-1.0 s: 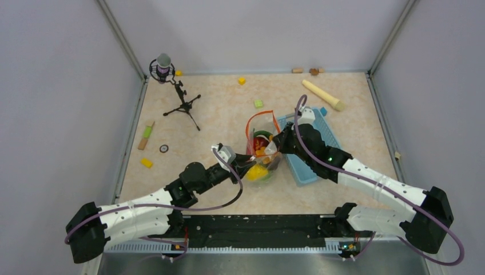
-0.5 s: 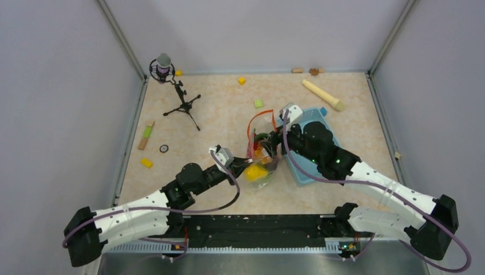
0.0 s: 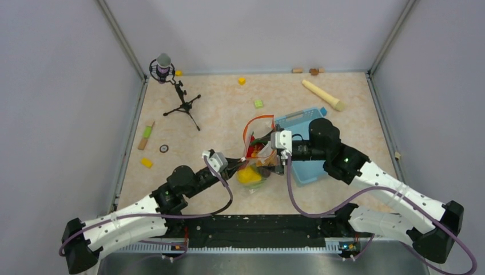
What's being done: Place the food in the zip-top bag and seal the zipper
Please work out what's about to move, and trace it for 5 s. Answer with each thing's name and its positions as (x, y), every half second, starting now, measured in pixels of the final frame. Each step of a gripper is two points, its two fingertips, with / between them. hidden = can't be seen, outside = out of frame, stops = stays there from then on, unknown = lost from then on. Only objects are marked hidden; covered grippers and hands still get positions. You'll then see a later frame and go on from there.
clear zip-top bag with orange zipper holding toy food: (258, 153) (256, 154) (256, 155) (256, 155) (256, 155) (256, 158) (254, 162) (253, 163) (251, 164) (248, 165) (243, 163)
robot's left gripper: (246, 160)/(246, 160) (247, 161)/(247, 161) (247, 161)/(247, 161) (248, 162)/(248, 162) (248, 163)/(248, 163) (247, 165)/(247, 165) (242, 168)/(242, 168) (238, 164)/(238, 164) (232, 157)/(232, 157) (227, 154)/(227, 154) (221, 150)/(221, 150)
robot's right gripper: (258, 166)/(258, 142) (251, 170)/(247, 152) (245, 169)/(241, 156) (243, 165)/(242, 159) (243, 163)/(243, 162) (243, 162)/(243, 161) (245, 160)/(245, 159) (248, 155)/(247, 154) (252, 147)/(252, 146) (258, 142)/(258, 141) (260, 141)/(260, 140)

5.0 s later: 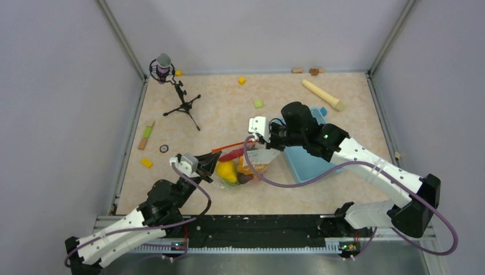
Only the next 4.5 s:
clear zip-top bag with orange zipper holding toy food: (242, 163) (229, 157) (221, 157) (223, 161) (228, 153) (233, 147) (238, 145) stops
robot's left gripper: (220, 149)/(220, 149) (203, 141)/(203, 141) (193, 141)/(193, 141) (193, 144)/(193, 144) (189, 144)/(203, 139) (179, 145)/(201, 135) (180, 146)/(202, 136) (183, 146)/(205, 137) (186, 146)/(208, 138) unknown
robot's right gripper: (260, 140)/(261, 139) (262, 138)/(262, 137) (261, 141)/(261, 140) (262, 147)/(262, 146) (261, 145)/(261, 145) (267, 129)/(267, 128) (270, 129)/(276, 125) (283, 125)/(306, 120) (310, 129)/(334, 133) unknown

